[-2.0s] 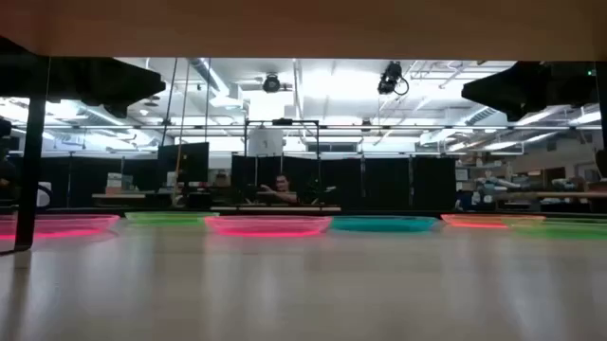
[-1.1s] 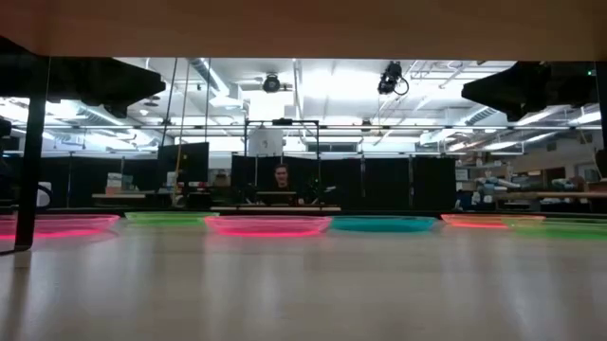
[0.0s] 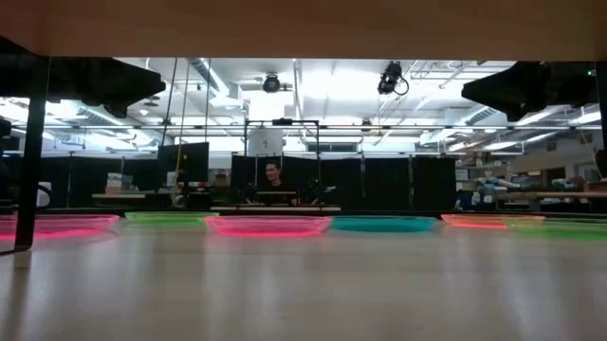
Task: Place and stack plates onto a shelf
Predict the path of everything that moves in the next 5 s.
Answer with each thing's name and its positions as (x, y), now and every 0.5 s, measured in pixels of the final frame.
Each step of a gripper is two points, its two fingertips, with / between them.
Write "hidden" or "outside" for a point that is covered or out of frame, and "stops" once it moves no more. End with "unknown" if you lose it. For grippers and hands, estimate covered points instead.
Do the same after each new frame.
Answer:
right gripper: (461, 94)/(465, 85) (461, 91)/(465, 82) (462, 86)/(463, 73) (471, 67)/(473, 55) (464, 79)/(470, 72) (448, 113)/(457, 111) (432, 148)/(444, 150) (440, 177)/(452, 181) (454, 206)/(464, 209) (462, 216)/(468, 217) (466, 220)/(469, 221)

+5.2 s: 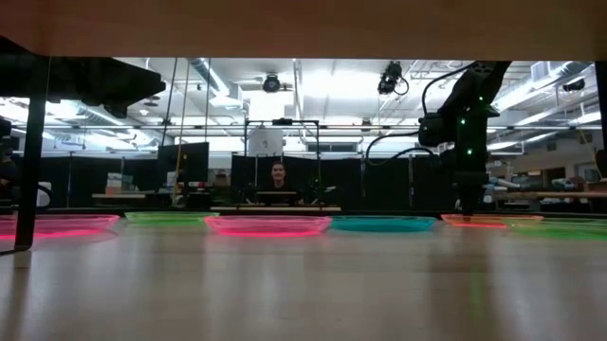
orange translucent plate: (492, 221) (479, 219) (466, 214) (452, 201) (439, 189) (427, 168) (418, 122) (420, 77) (430, 61) hidden hidden
right gripper: (466, 220)/(469, 221) (464, 218)/(468, 219) (461, 213)/(464, 214) (449, 193)/(453, 194) (438, 174)/(441, 175) (426, 153)/(430, 154) (414, 117)/(418, 114) (410, 78)/(415, 73) (415, 63)/(420, 57) outside outside

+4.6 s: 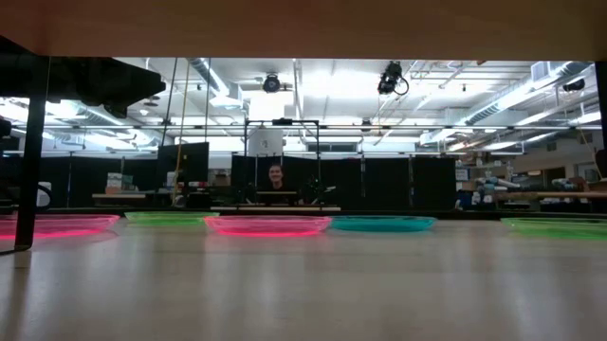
left gripper: (165, 86)/(160, 77) (165, 86)/(160, 77) (165, 87)/(160, 78) (165, 88)/(160, 79) (165, 89)/(160, 80) (165, 90)/(160, 81) (165, 90)/(160, 81) (165, 82)/(160, 72) (165, 82)/(160, 72) (159, 88)/(155, 77) (154, 121)/(153, 112)

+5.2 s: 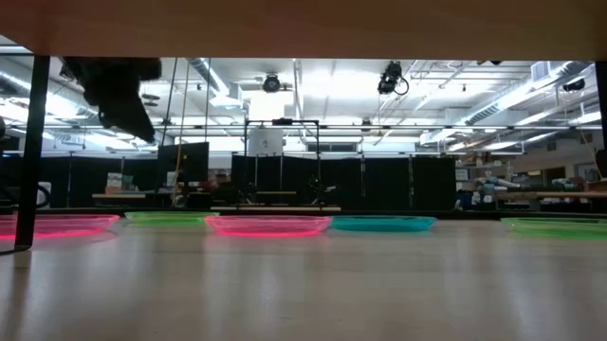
pink translucent plate: (49, 225) (49, 225) (49, 225) (49, 225) (49, 225) (49, 225) (52, 224) (64, 221) (61, 219) (56, 207) (105, 155)
left gripper: (153, 141)/(154, 133) (122, 167)/(118, 161) (91, 193)/(82, 190) (84, 201)/(73, 200) (76, 209)/(65, 208) (69, 216)/(59, 215) (67, 218)/(58, 218) (65, 218)/(57, 218) (62, 216)/(55, 216) (60, 201)/(54, 202) outside

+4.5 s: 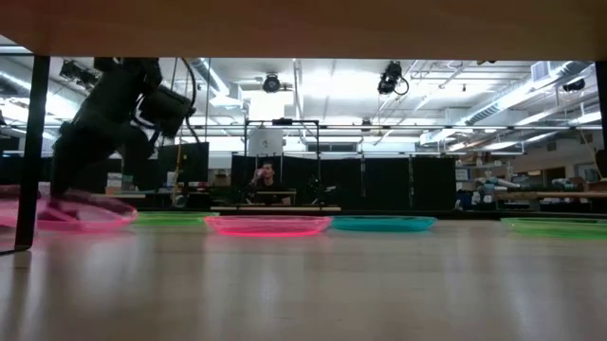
pink translucent plate: (56, 207) (105, 155) (153, 103) (202, 51) hidden hidden hidden hidden hidden hidden hidden

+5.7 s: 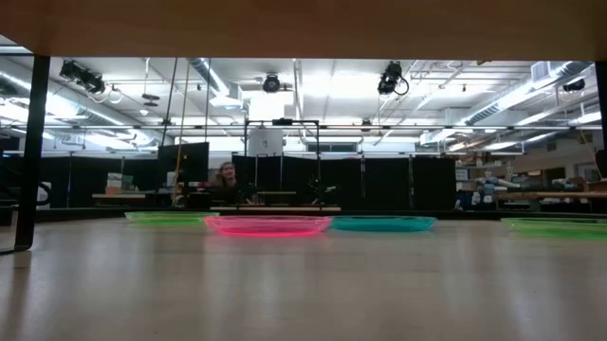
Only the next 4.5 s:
right gripper: outside outside outside outside (456, 104)/(461, 106) (465, 145)/(473, 143) (480, 174)/(494, 169) (487, 193)/(503, 189) (498, 212)/(513, 209) (505, 224)/(520, 220)

